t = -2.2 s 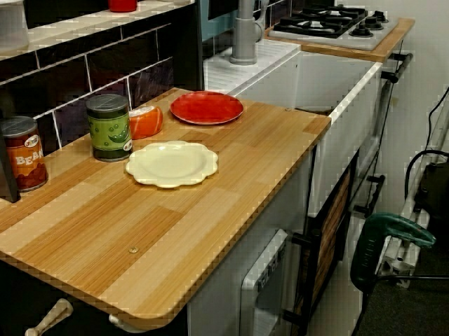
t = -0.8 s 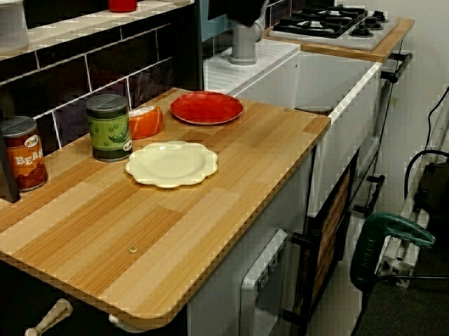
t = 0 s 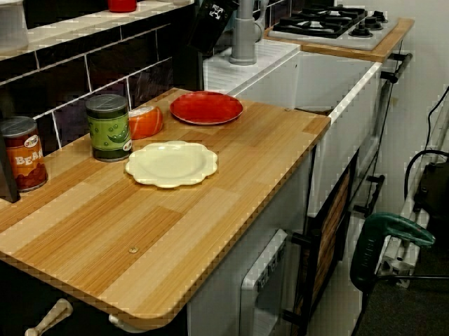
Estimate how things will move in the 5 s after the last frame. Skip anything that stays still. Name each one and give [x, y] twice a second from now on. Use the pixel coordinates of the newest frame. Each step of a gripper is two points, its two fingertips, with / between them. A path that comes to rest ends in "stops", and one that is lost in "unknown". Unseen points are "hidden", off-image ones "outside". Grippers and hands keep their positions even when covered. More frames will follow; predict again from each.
black robot gripper: [199, 51]/[189, 36] [200, 56]/[189, 40] [197, 62]/[186, 45] [191, 70]/[180, 54] [184, 79]/[174, 62] [178, 86]/[168, 70] [172, 93]/[161, 78] [167, 101]/[156, 86] [166, 107]/[156, 92] [168, 108]/[157, 93] [170, 109]/[158, 94]

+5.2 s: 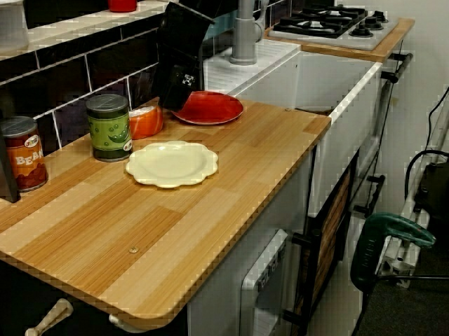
toy salmon sushi: [142, 123] [142, 123] [142, 123] [140, 122] [137, 120] [140, 122] [143, 124] [145, 126] [149, 120] [154, 116] [165, 126]
black robot gripper: [170, 110]/[159, 94] [166, 112]/[155, 96] [162, 115]/[151, 98] [153, 118]/[142, 101] [140, 123]/[129, 105] [143, 125]/[132, 108] [145, 127]/[136, 112] [148, 129]/[139, 115] [152, 123]/[142, 108] [158, 118]/[147, 102] [168, 128]/[158, 112]

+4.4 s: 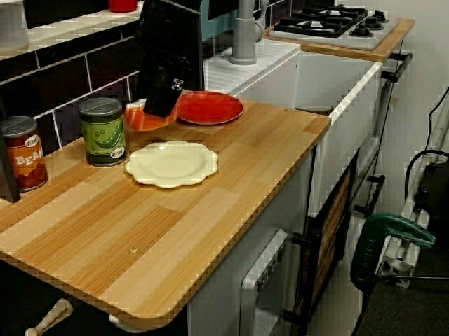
toy salmon sushi: [152, 114] [163, 124] [170, 134] [171, 145] [173, 155] stops
black robot gripper: [156, 116]/[145, 100] [166, 126]/[156, 110] [172, 134]/[160, 118] [169, 140]/[156, 122] [166, 145]/[152, 125] [158, 146]/[149, 126] [150, 147]/[147, 126] [141, 148]/[144, 126] [139, 133]/[146, 113] [139, 114]/[150, 96] [138, 109]/[152, 91]

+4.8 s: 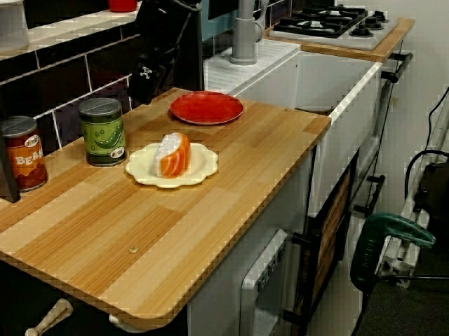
green can of peas: [103, 132] [102, 132] [100, 132] [96, 133] [89, 135] [83, 136] [81, 136] [79, 137] [75, 138] [71, 138] [68, 139]
black robot gripper: [139, 102]/[153, 86] [136, 118]/[150, 99] [132, 134]/[148, 112] [128, 141]/[143, 118] [122, 144]/[138, 121] [116, 148]/[132, 124] [113, 157]/[128, 132] [109, 167]/[124, 140] [103, 163]/[118, 137] [96, 156]/[111, 131] [92, 152]/[107, 128]

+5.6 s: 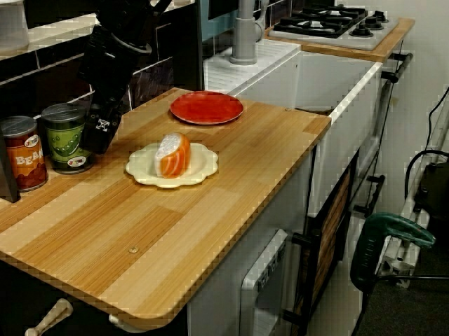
black robot gripper: [92, 152]/[107, 128] [106, 153]/[120, 129] [117, 140]/[133, 118] [128, 124]/[147, 104] [133, 114]/[159, 96] [129, 113]/[166, 96] [124, 112]/[173, 97] [133, 122]/[183, 111] [142, 132]/[192, 125] [146, 139]/[197, 134] [146, 143]/[197, 139]

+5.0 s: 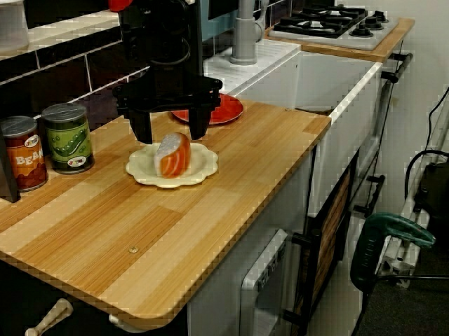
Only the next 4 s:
toy salmon sushi: [173, 155] [171, 155] [169, 155] [170, 156] [172, 133] [173, 103] [180, 83] [194, 77] [208, 72]
black robot gripper: [146, 143]/[197, 139] [144, 151]/[196, 147] [143, 159]/[195, 156] [149, 165]/[192, 162] [152, 142]/[192, 138] [155, 112]/[194, 108] [162, 92]/[199, 88] [177, 86]/[212, 81] [192, 80]/[224, 74]

